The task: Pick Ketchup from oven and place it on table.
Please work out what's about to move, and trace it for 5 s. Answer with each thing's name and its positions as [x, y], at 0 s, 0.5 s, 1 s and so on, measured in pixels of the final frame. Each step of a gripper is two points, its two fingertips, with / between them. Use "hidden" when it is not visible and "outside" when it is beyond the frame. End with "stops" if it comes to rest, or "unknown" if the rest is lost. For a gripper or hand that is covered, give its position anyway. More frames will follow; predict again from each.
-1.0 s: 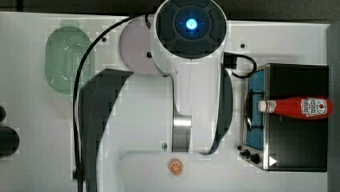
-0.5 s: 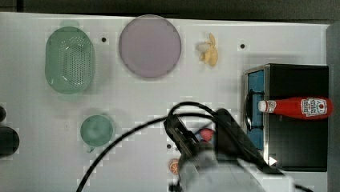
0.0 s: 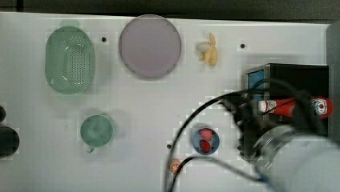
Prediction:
red ketchup bottle: [299, 108] [299, 108] [299, 108] [298, 108] [297, 109] [298, 109] [305, 106] [289, 95] [244, 78] hidden hidden
gripper: [248, 143]/[230, 106] [276, 136]/[268, 104] [307, 133]/[303, 102] [319, 122]/[320, 94] [304, 124]/[304, 98] [305, 121]/[305, 101] [318, 119]/[319, 100] [310, 105]/[306, 83] [234, 77]/[221, 55] [173, 86]/[157, 70] [179, 108]/[168, 93]

